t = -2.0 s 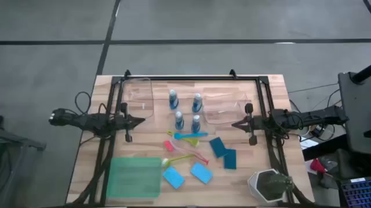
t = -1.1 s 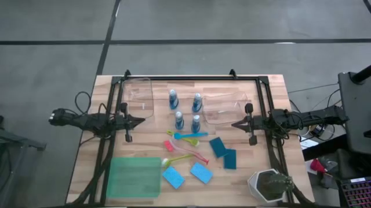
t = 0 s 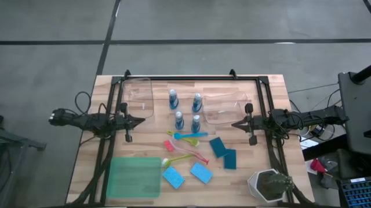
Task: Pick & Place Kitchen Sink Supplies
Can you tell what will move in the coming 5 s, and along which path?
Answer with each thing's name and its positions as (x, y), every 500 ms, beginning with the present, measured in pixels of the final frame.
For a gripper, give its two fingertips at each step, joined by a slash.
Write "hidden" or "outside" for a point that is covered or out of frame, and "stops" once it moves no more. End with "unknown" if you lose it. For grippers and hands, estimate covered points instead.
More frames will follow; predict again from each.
blue dish soap bottle: (196, 124) (196, 124) (196, 124) (196, 124) (196, 124) (196, 124) (196, 124) (196, 123) (196, 118) (205, 113) (219, 106)
robot's right gripper: (231, 125)/(231, 125) (232, 125)/(232, 125) (232, 117)/(232, 117) (210, 119)/(211, 115) (194, 120)/(196, 111) (193, 120)/(196, 111) (192, 121)/(195, 113) (193, 119)/(195, 115) (192, 114)/(193, 110) (205, 104)/(207, 99) (224, 92)/(228, 89)

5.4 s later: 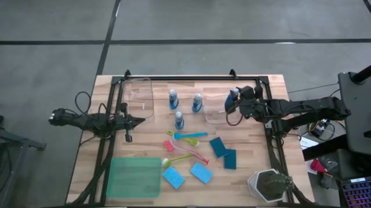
blue dish soap bottle: (231, 101) (235, 102) (237, 103) (237, 103) (238, 103) (238, 103) (238, 103) hidden hidden (239, 103) (239, 103)
robot's right gripper: (231, 91)/(236, 88) (236, 93)/(240, 92) (239, 96)/(243, 95) (239, 95)/(244, 94) (238, 96)/(243, 95) (236, 95)/(242, 94) (235, 91)/(242, 89) (227, 90)/(233, 87) (204, 108)/(207, 102) (198, 106)/(203, 97) (196, 101)/(202, 93)

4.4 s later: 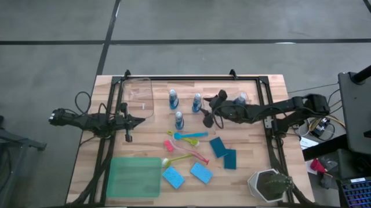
robot's right gripper: (198, 107)/(203, 99) (197, 101)/(203, 93) (195, 99)/(200, 91) (195, 97)/(199, 92) (190, 91)/(190, 91) (191, 95)/(192, 93) (191, 99)/(196, 91) (191, 96)/(197, 88) (192, 99)/(198, 91) (192, 98)/(196, 94) (191, 93)/(194, 90)

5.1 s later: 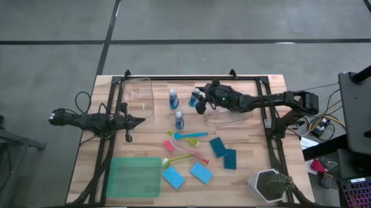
blue dish soap bottle: (194, 98) (205, 97) (216, 100) (213, 103) (210, 106) stops
robot's right gripper: (192, 92)/(195, 88) (205, 90)/(208, 87) (215, 92)/(218, 89) (214, 95)/(218, 92) (210, 97)/(214, 94) (209, 99)/(214, 96) (209, 99)/(215, 94) (195, 115)/(198, 106) (183, 123)/(186, 112) (177, 119)/(181, 107) (176, 120)/(180, 109)

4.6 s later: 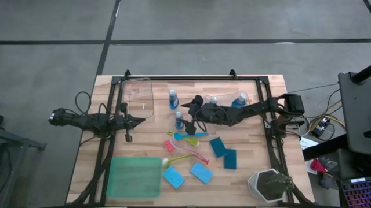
blue dish soap bottle: (179, 121) (179, 121) (179, 121) (179, 120) (179, 119) (185, 114) (203, 110) (214, 108) (225, 109) (229, 109) (228, 109)
robot's right gripper: (177, 119)/(181, 106) (175, 121)/(179, 109) (174, 120)/(178, 109) (175, 117)/(177, 112) (175, 115)/(177, 110) (184, 108)/(185, 103) (202, 104)/(203, 99) (214, 101)/(217, 96) (225, 102)/(229, 99) (232, 101)/(236, 100) (231, 101)/(235, 99)

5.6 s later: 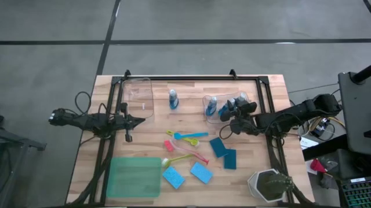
robot's right gripper: (228, 101)/(232, 99) (227, 101)/(232, 99) (222, 100)/(230, 97) (206, 115)/(210, 106) (201, 120)/(203, 112) (184, 109)/(188, 101) (173, 104)/(179, 94) (169, 97)/(175, 87) (170, 94)/(173, 89) (171, 93)/(173, 89) (178, 99)/(180, 94)

